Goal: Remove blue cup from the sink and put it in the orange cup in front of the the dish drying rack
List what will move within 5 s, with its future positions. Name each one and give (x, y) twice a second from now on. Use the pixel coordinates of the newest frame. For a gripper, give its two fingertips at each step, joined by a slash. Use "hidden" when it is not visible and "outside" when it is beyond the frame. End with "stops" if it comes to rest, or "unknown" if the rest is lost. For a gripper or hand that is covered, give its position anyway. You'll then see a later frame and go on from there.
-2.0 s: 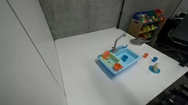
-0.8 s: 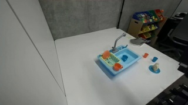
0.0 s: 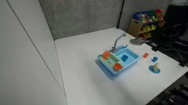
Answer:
gripper: (170, 45)/(155, 50) (159, 40)/(145, 43) (155, 39)/(142, 40) (152, 41)/(140, 42) (148, 42)/(137, 43) (144, 42)/(134, 44) (142, 46)/(133, 48) (142, 46)/(132, 48) (140, 49)/(131, 51) (136, 49)/(128, 51) (133, 50)/(126, 52)

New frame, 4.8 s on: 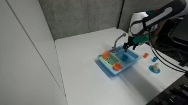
blue cup with handle: (125, 58) (125, 58) (125, 58) (125, 58) (125, 58) (125, 58) (125, 56) (126, 53) (128, 50) (132, 49) (133, 52)
gripper: (133, 50)/(126, 52) (132, 52)/(125, 54) (130, 53)/(123, 55) (129, 55)/(122, 57) (128, 56)/(122, 58) (127, 57)/(123, 58) (127, 54)/(123, 56) (128, 52)/(124, 53) (131, 49)/(126, 50) (134, 48)/(130, 50) (135, 50)/(131, 52)

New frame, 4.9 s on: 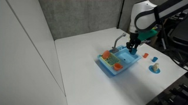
blue cup with handle: (133, 51) (132, 55) (130, 56) (128, 57) (125, 57) (123, 59) (122, 62) (122, 63) (121, 64) (121, 64) (120, 64)
gripper: (135, 50)/(131, 52) (134, 53)/(129, 56) (135, 54)/(130, 57) (131, 55)/(127, 58) (126, 55)/(122, 58) (124, 56)/(120, 60) (123, 58)/(120, 62) (123, 60)/(119, 64) (122, 61)/(119, 65) stops

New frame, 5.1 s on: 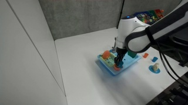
gripper: (121, 61)/(118, 65) (120, 61)/(117, 65) (120, 62)/(117, 65) (121, 61)/(117, 66) (121, 59)/(116, 65) (123, 56)/(117, 62) (129, 50)/(122, 56) (138, 42)/(130, 48) (149, 36)/(140, 41) (162, 30)/(151, 34) (170, 24)/(159, 27)

